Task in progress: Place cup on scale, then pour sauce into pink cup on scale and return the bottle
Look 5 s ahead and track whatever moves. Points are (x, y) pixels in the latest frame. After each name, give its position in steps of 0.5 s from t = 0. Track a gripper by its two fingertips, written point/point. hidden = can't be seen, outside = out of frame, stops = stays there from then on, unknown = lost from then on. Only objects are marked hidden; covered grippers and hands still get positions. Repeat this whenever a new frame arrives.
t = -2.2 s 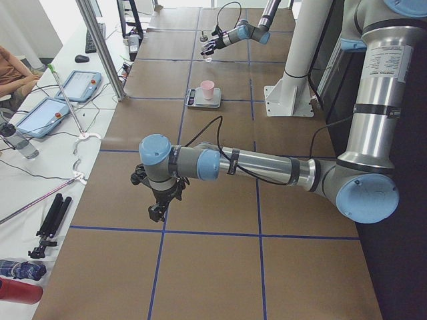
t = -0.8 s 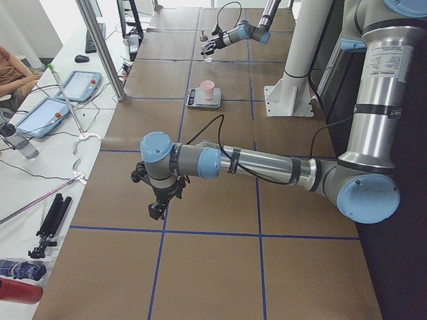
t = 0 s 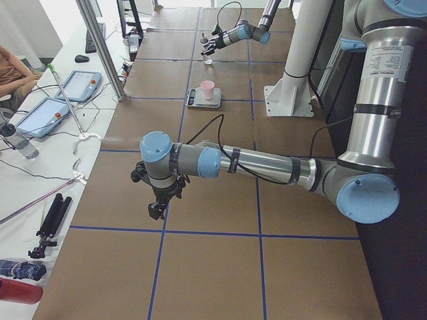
robot's left gripper: (162, 217)/(178, 198) (162, 217)/(178, 198) (162, 216)/(178, 198) (162, 216)/(178, 197) (162, 215)/(178, 197) (162, 214)/(178, 196) (161, 214)/(178, 195) (161, 209)/(178, 191) (162, 205)/(178, 187) (164, 206)/(180, 188) (179, 224)/(193, 204)
robot's right gripper: (202, 54)/(204, 47) (202, 54)/(205, 46) (205, 53)/(207, 46) (210, 52)/(212, 44) (219, 46)/(219, 39) (220, 32)/(221, 24) (215, 20)/(216, 11) (211, 4)/outside outside outside outside

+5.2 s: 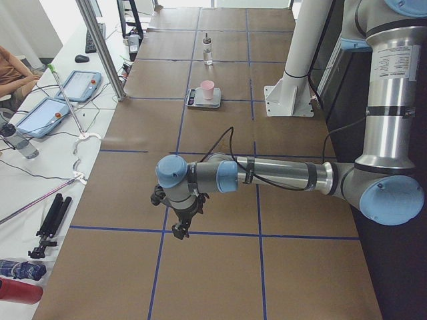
robot's left gripper: (187, 235)/(200, 214) (191, 243)/(204, 221) (187, 241)/(200, 219) (185, 241)/(199, 219) (184, 241)/(198, 219) (179, 240)/(192, 217) (174, 233)/(186, 210) (173, 238)/(182, 214) (171, 238)/(179, 213) stops

